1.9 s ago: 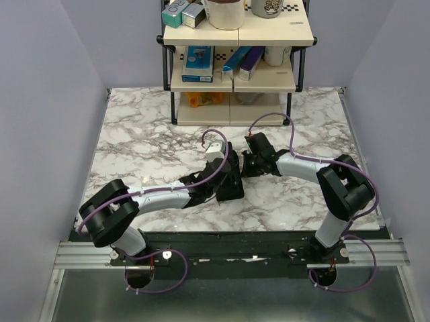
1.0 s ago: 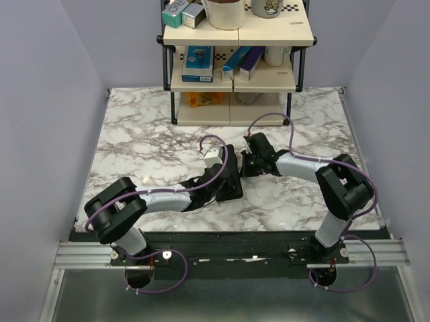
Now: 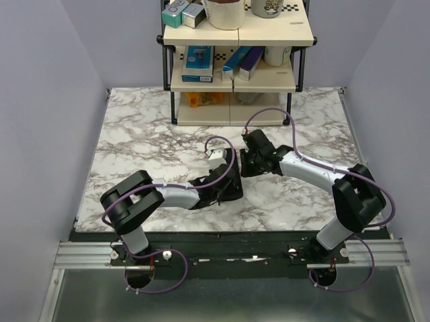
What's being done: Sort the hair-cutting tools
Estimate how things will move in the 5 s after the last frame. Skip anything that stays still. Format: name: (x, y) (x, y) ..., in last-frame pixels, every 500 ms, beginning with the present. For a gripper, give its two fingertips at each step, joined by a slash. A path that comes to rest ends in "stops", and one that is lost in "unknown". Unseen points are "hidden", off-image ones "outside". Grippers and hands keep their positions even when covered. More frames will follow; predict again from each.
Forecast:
black zippered case: (229, 174) (229, 174) (229, 173) (229, 173) (229, 172) (231, 172) (233, 171) (228, 174) (221, 176) (213, 177) (210, 178)
robot's left gripper: (236, 179)/(236, 179) (235, 180)/(235, 180) (213, 176)/(229, 174) (207, 182)/(224, 179) (221, 174)/(233, 170) (233, 173)/(241, 172) (235, 173)/(237, 172) (232, 177)/(235, 176) (220, 178)/(223, 177) (213, 178)/(217, 177) (211, 179)/(215, 178)
robot's right gripper: (242, 175)/(246, 174) (239, 178)/(243, 177) (238, 178)/(246, 177) (238, 178)/(246, 177) (241, 179)/(248, 177) (242, 179)/(249, 177) (244, 181)/(251, 179) (234, 195)/(241, 194) (218, 203)/(224, 204) (209, 210)/(215, 210) (206, 208)/(211, 208)

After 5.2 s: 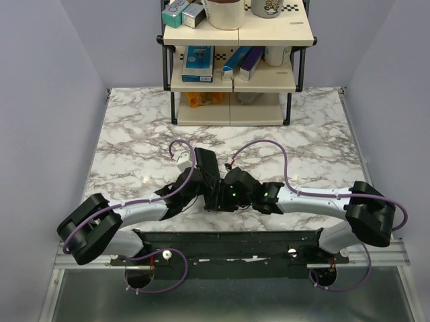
black zippered case: (210, 178) (210, 178) (210, 178) (210, 177) (210, 177) (210, 175) (211, 179) (210, 191) (209, 201) (210, 207) (214, 211)
robot's left gripper: (211, 179)/(215, 178) (211, 179)/(214, 178) (210, 179)/(214, 178) (210, 178)/(214, 177) (209, 179)/(213, 179) (210, 176)/(215, 175) (212, 181)/(216, 181) (213, 193)/(217, 194) (212, 206)/(215, 207) (214, 208)/(216, 210) (216, 212)/(219, 213)
robot's right gripper: (205, 208)/(211, 208) (205, 208)/(210, 209) (205, 210)/(209, 210) (205, 210)/(205, 210) (204, 214)/(204, 214) (211, 217)/(211, 217) (222, 216)/(222, 216) (225, 212)/(225, 212) (235, 198)/(235, 198) (242, 183)/(242, 183) (240, 176)/(240, 176)

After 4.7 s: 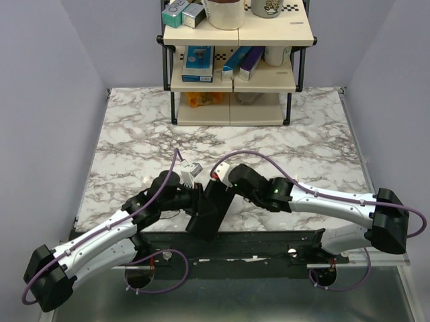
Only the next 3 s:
black zippered case: (211, 209) (216, 211) (219, 207) (224, 189) (233, 177) (237, 176) (232, 178)
robot's left gripper: (214, 209)/(217, 210) (219, 213)/(222, 214) (221, 210)/(224, 211) (218, 192)/(222, 193) (239, 179)/(242, 179) (227, 177)/(245, 175) (192, 156)/(214, 154)
robot's right gripper: (241, 178)/(241, 178) (236, 173)/(236, 173) (230, 169)/(230, 168) (262, 152)/(276, 143) (258, 173)/(277, 168) (254, 179)/(275, 175) (257, 163)/(280, 161)

